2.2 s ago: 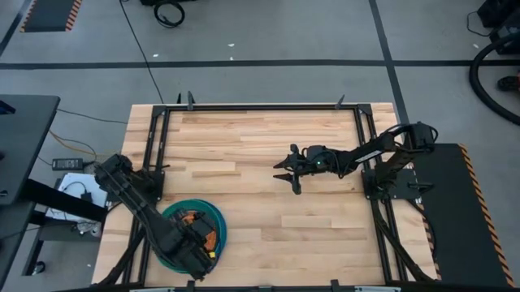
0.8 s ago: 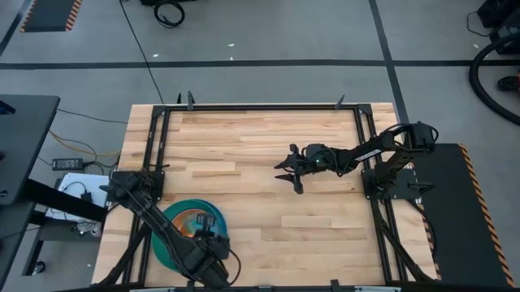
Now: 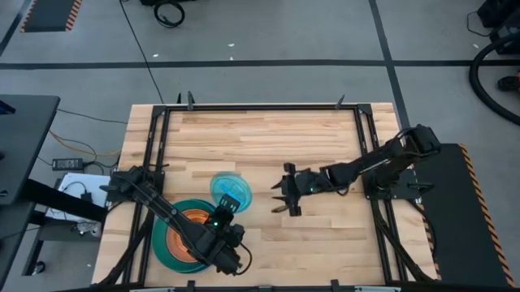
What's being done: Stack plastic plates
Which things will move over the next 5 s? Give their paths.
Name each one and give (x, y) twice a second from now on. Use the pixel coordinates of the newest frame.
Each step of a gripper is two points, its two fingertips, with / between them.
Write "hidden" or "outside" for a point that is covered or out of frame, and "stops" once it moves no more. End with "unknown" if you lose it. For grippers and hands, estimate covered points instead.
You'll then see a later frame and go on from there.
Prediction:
translucent blue plastic plate: (231, 192) (219, 216) (195, 237) (191, 233) (193, 229) (194, 231) stops
robot's left gripper: (230, 207)/(230, 208) (216, 232)/(216, 233) (196, 255)/(196, 256) (187, 241)/(186, 242) (187, 241)/(186, 242) (189, 244)/(188, 245) (192, 252)/(190, 258) (195, 237)/(193, 246) (204, 227)/(202, 235) (209, 209)/(208, 217) (208, 179)/(209, 187)
robot's right gripper: (273, 198)/(272, 189) (278, 215)/(278, 205) (276, 210)/(277, 201) (275, 212)/(276, 203) (273, 207)/(275, 198) (272, 208)/(274, 200) (272, 208)/(274, 200) (271, 207)/(272, 199) (267, 211)/(269, 203) (269, 213)/(270, 204) (295, 163)/(296, 154)

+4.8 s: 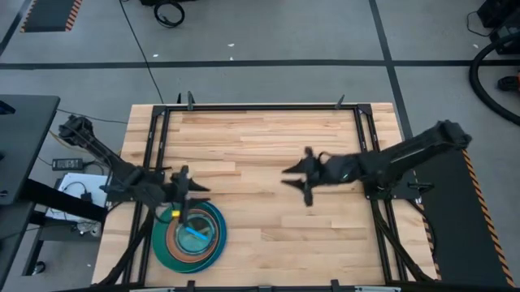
robot's left gripper: (211, 192)/(211, 200) (202, 172)/(203, 181) (193, 163)/(195, 171) (189, 158)/(191, 165) (193, 163)/(195, 170) (192, 170)/(192, 178) (188, 168)/(188, 176) (190, 174)/(189, 183) (191, 168)/(191, 176) stops
robot's right gripper: (281, 181)/(282, 172) (316, 136)/(318, 128) (334, 114)/(336, 110) (354, 112)/(355, 110) (334, 125)/(335, 123) (332, 125)/(333, 123) (338, 118)/(339, 116) (333, 124)/(334, 123) (338, 117)/(340, 116) (335, 125)/(336, 123) (335, 125)/(336, 123)

